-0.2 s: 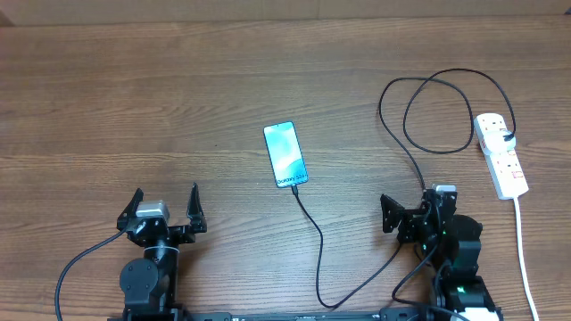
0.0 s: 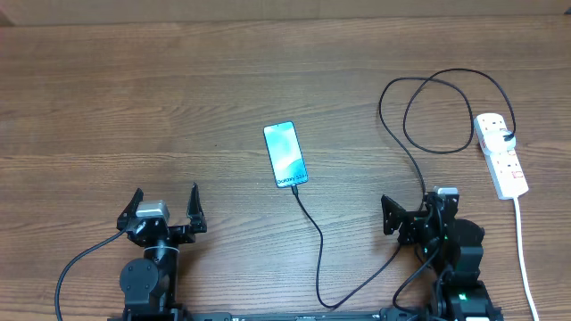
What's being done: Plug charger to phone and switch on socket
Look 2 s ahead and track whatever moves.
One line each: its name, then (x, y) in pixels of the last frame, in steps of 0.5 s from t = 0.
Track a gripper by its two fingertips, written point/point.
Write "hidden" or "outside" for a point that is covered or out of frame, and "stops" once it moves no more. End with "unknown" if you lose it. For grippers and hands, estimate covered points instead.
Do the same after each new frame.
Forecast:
robot's right gripper: (385, 199)/(423, 197) (395, 185)/(438, 179) stops

